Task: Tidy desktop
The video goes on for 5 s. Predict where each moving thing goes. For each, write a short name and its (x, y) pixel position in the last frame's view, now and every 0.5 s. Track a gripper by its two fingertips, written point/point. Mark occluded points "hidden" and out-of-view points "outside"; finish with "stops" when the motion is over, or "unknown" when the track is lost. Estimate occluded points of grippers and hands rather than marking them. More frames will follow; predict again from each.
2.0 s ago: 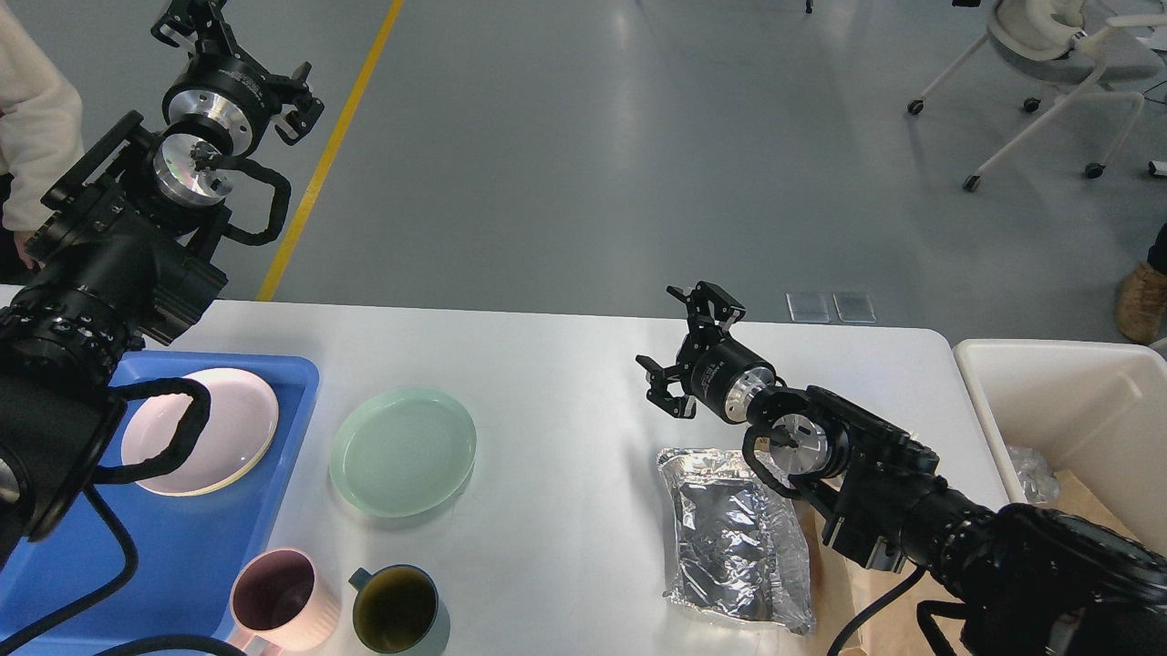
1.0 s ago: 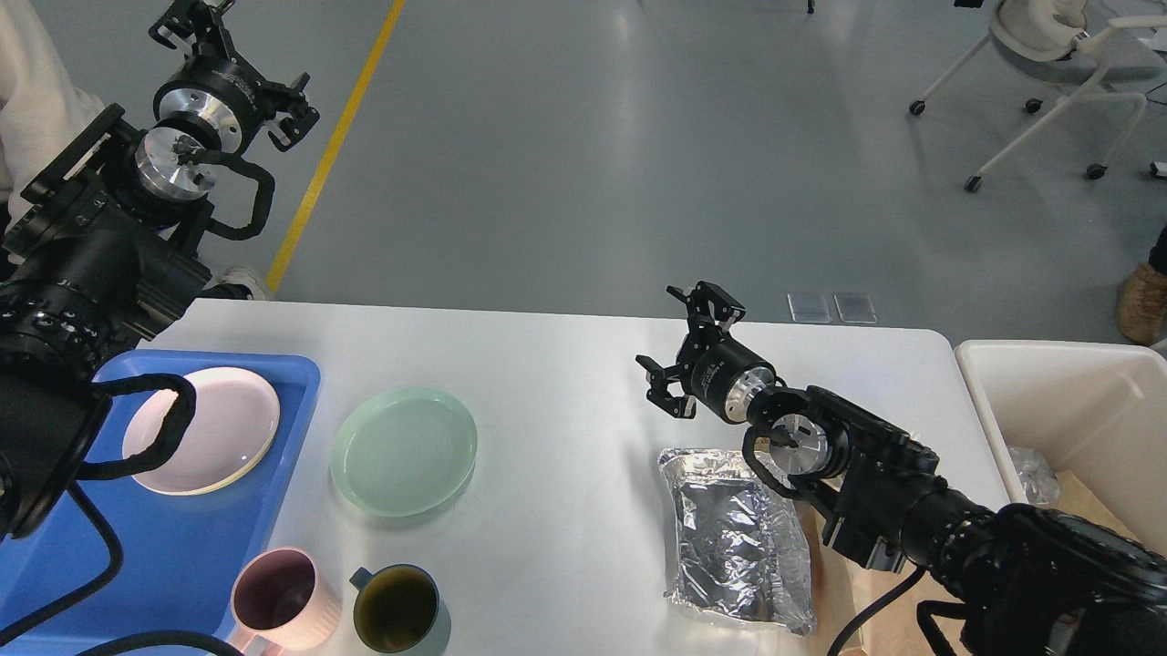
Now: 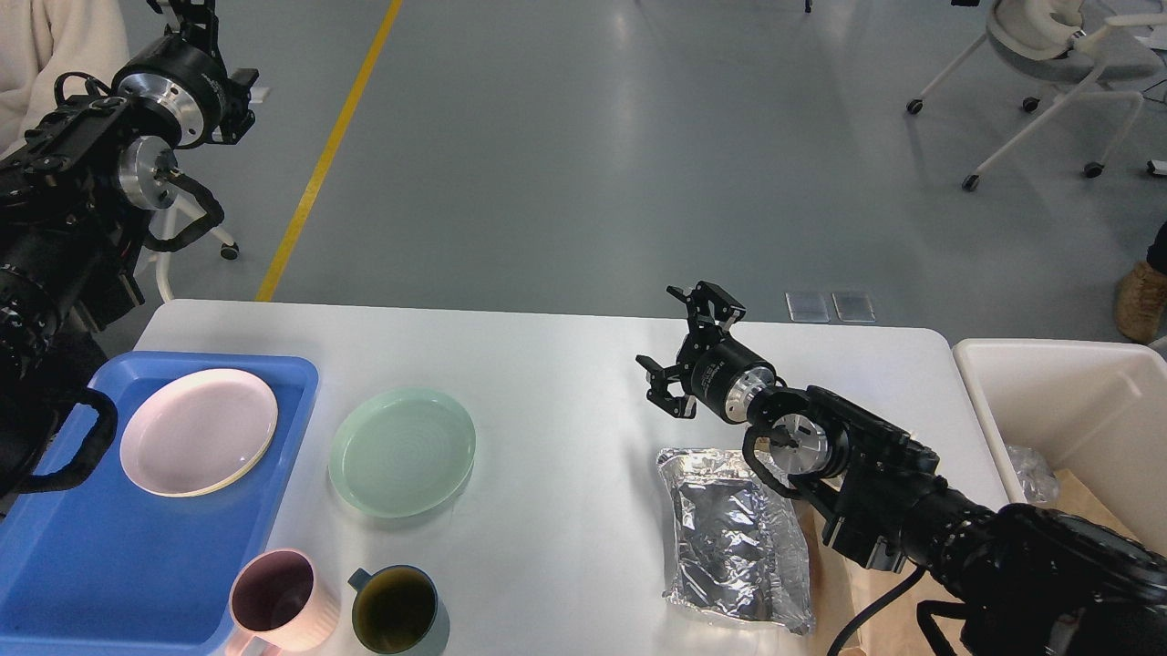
robot's left gripper: outside/(247, 68) (287, 18)/(263, 87) (324, 97)/(260, 128) (344, 220)/(282, 249) (319, 279)/(251, 299) (322, 271)/(253, 291) (330, 270)/(262, 290) (342, 275)/(273, 295) (344, 333)/(274, 352) (409, 393)/(339, 389) (439, 431)/(366, 415)

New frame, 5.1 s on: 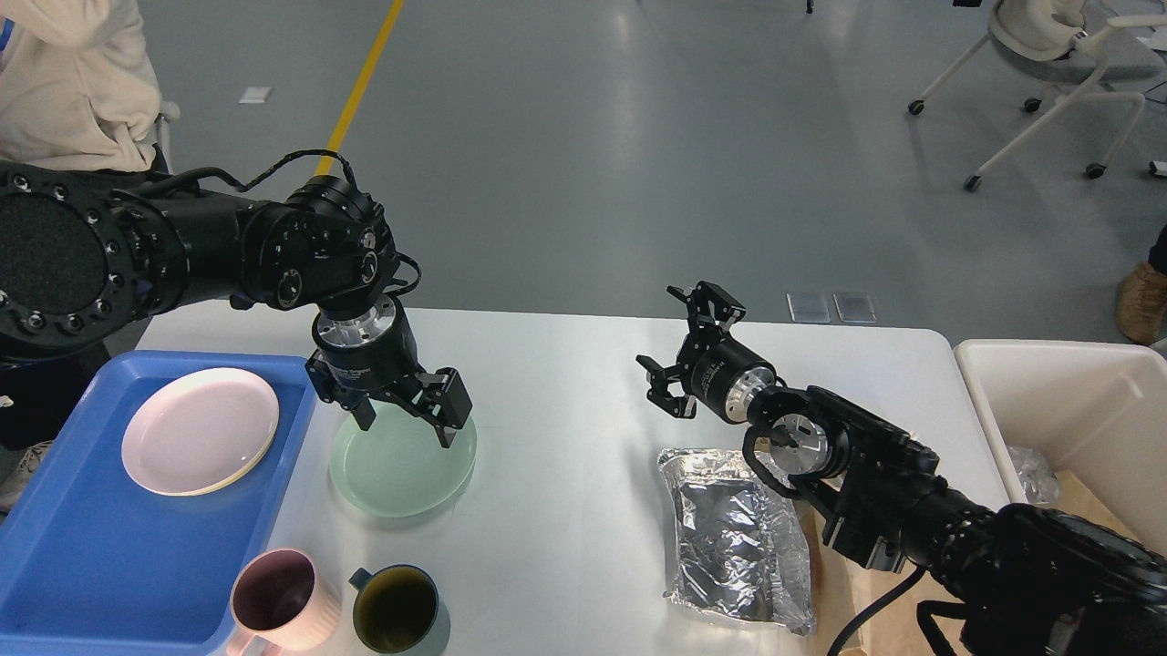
robot's left gripper: (445, 435)/(372, 419) (496, 502)/(425, 478) (472, 494)/(398, 471) (384, 538)/(307, 525) (334, 519)/(253, 520) (344, 506)/(263, 522) (341, 503)/(261, 518) (337, 539)/(254, 556) (327, 565)/(243, 584) (313, 578)/(227, 595) (320, 566)/(236, 582)

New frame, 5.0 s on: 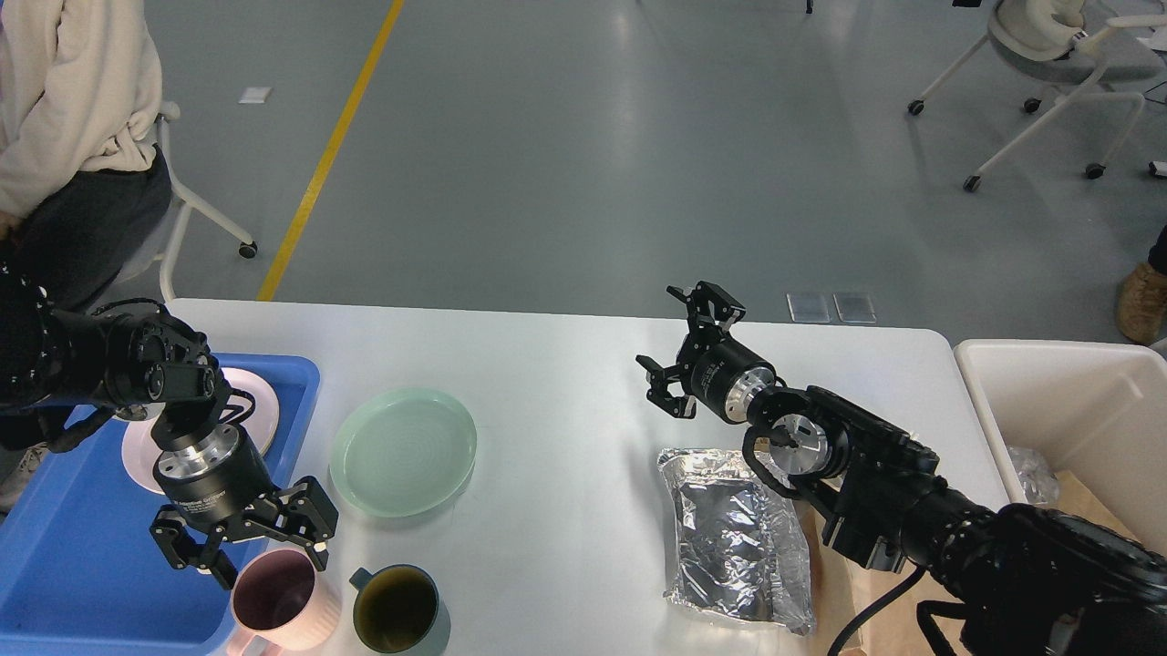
pink mug: (284, 601) (296, 601) (297, 601) (297, 601) (297, 601) (294, 611) (289, 622) stops
robot's left gripper: (320, 566)/(236, 582) (337, 566)/(256, 582) (335, 567)/(254, 583) (335, 555)/(257, 569) (335, 552)/(260, 565) (321, 565)/(275, 573) (306, 581)/(270, 588) (313, 552)/(231, 569) (290, 499)/(207, 495) (392, 555)/(320, 528) (424, 566)/(353, 537)

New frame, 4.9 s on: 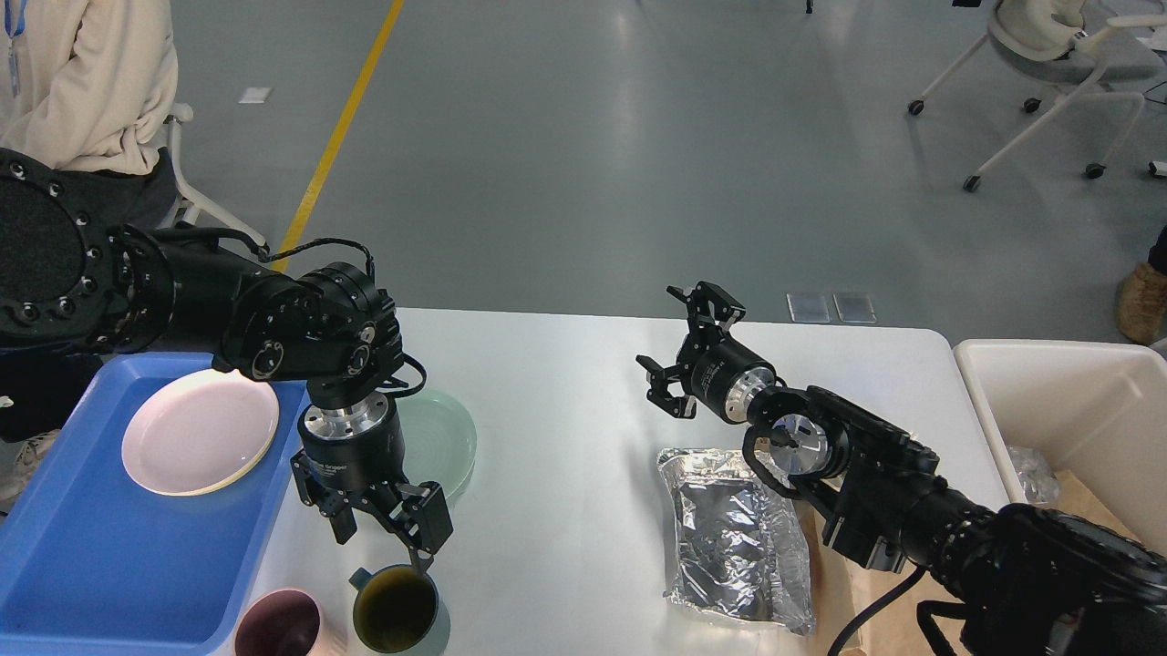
robot's left gripper: (423, 567)/(352, 538) (454, 560)/(383, 534) (473, 609)/(402, 587) (454, 621)/(383, 601) (446, 536)/(374, 516) (388, 282)/(301, 267) (344, 270)/(243, 253) (469, 364)/(378, 358) (472, 400)/(376, 394) (494, 460)/(405, 472) (474, 569)/(388, 589)

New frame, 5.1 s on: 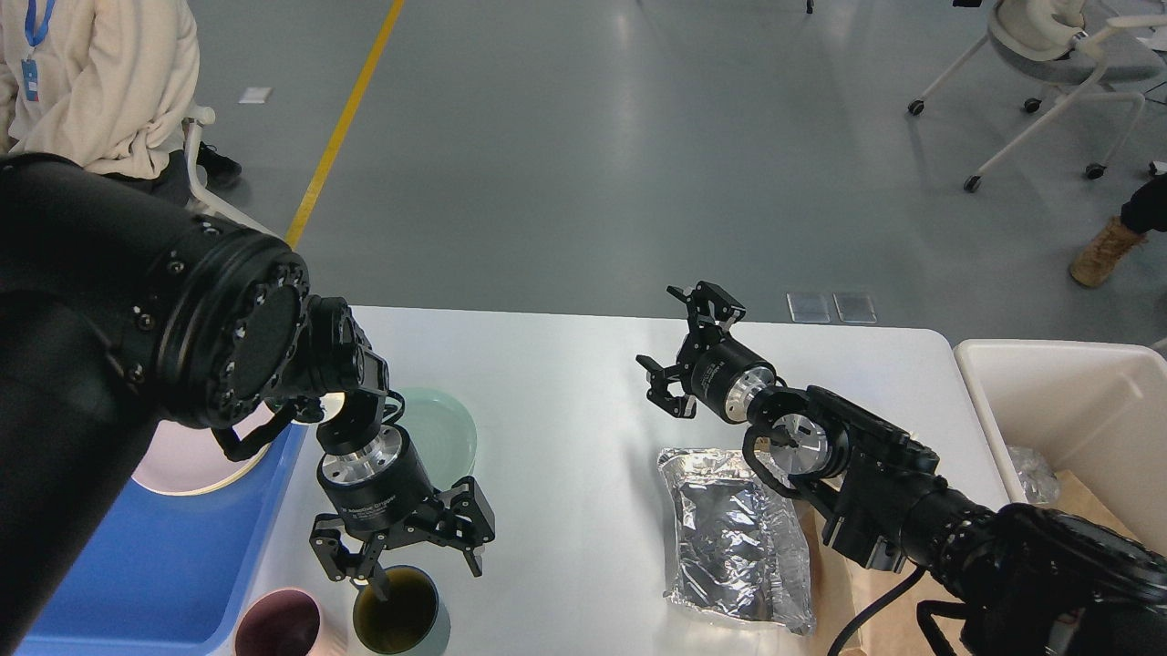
dark teal mug: (399, 610) (399, 610) (399, 610) (399, 610) (387, 606) (380, 600) (385, 571) stops
robot's left gripper: (473, 572)/(387, 593) (463, 533)/(385, 549) (468, 569)/(388, 588) (469, 574)/(391, 592) (478, 554)/(409, 570) (450, 600)/(434, 604) (441, 610)/(427, 613) (452, 561)/(365, 568) (378, 272)/(279, 268) (315, 204)/(206, 180) (340, 363)/(251, 334)

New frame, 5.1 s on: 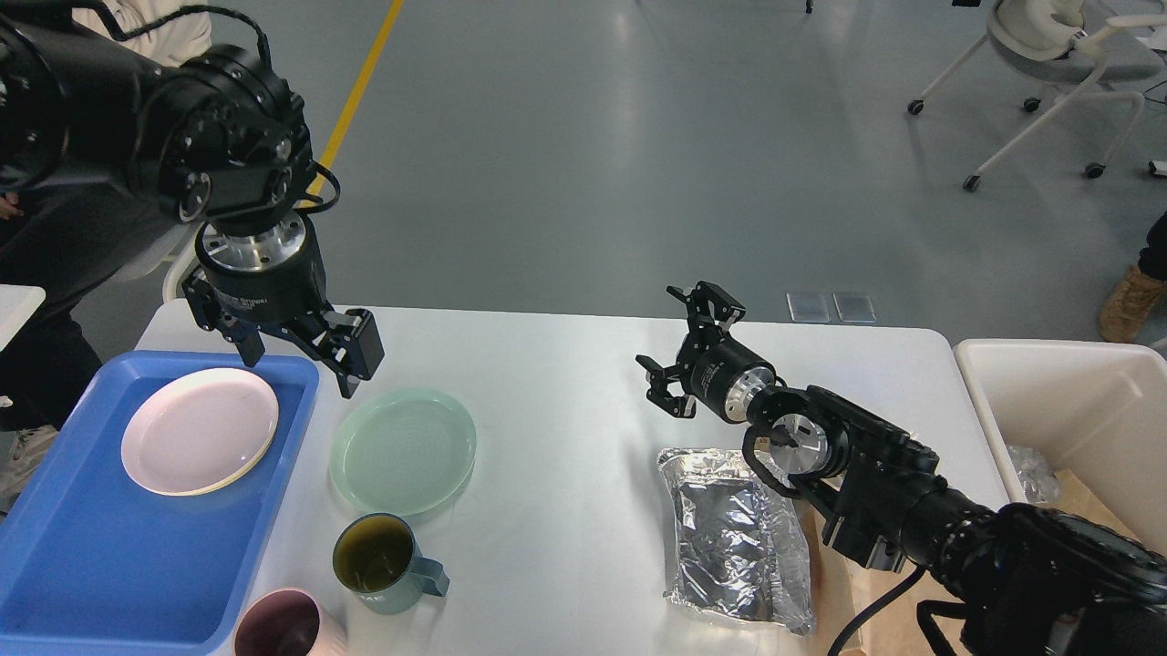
dark teal mug: (387, 563) (387, 563) (387, 563) (387, 563) (387, 563) (387, 563) (385, 566) (378, 583) (380, 556) (385, 452) (392, 355)
robot's left gripper: (348, 391)/(261, 363) (352, 521)/(273, 493) (381, 520)/(312, 492) (388, 546)/(318, 517) (387, 562)/(321, 535) (376, 553)/(330, 533) (360, 558)/(344, 551) (340, 569)/(340, 569) (340, 548)/(340, 548) (340, 448)/(340, 448) (349, 330)/(349, 330)

